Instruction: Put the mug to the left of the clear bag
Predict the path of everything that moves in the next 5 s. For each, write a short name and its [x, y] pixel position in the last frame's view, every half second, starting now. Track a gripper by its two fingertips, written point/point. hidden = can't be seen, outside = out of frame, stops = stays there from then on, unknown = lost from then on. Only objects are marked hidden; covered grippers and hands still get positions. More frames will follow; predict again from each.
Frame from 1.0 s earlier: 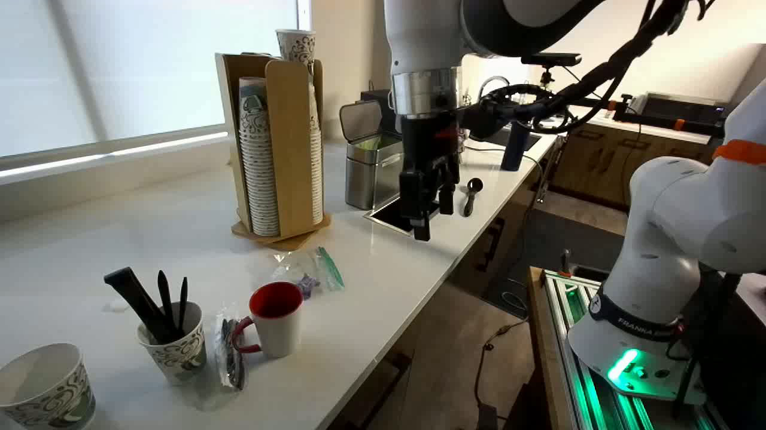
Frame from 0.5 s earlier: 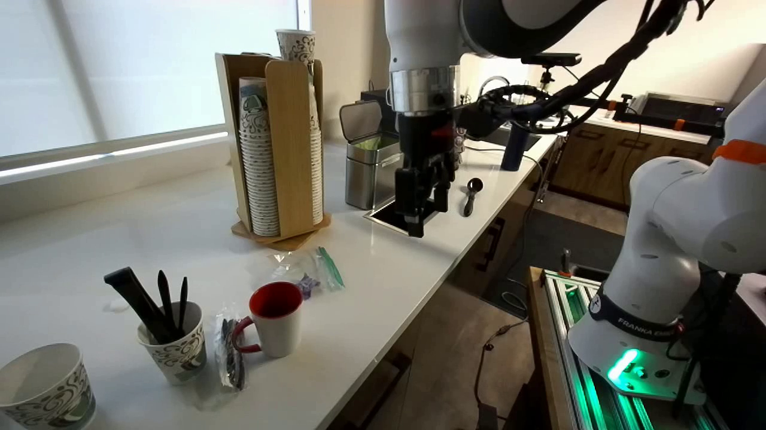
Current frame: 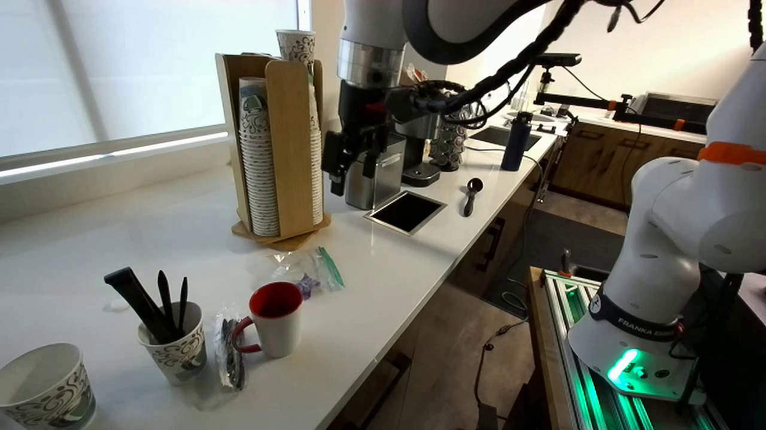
white and red mug: [274, 319] [274, 319] [274, 319] [274, 319] [274, 319] [274, 319] [274, 319] [273, 318] [275, 311] [292, 282] [303, 266]
gripper: [366, 177]/[339, 193] [350, 182]/[320, 198] [323, 203]/[295, 221] [315, 212]/[287, 231] [307, 241]/[292, 267] [291, 250]/[287, 279] [278, 259]/[273, 289] [277, 277]/[274, 295] [281, 285]/[280, 288] [296, 256]/[296, 259] [298, 242]/[299, 244]

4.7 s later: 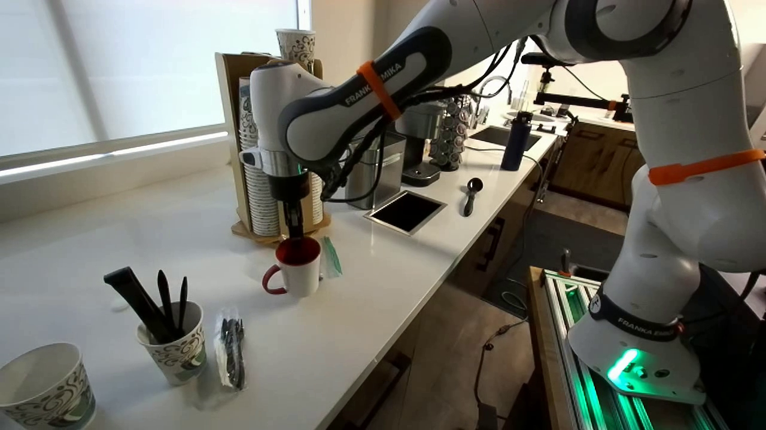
white and red mug: [297, 268] [308, 265] [294, 260] [278, 255] [267, 252] [271, 265] [273, 280] stops
gripper: [298, 244]/[298, 246] [301, 243]/[303, 244] [296, 244]/[298, 246] [273, 222]/[275, 224] [259, 230]/[261, 231] [263, 243]/[265, 245] [262, 260]/[264, 261] stops

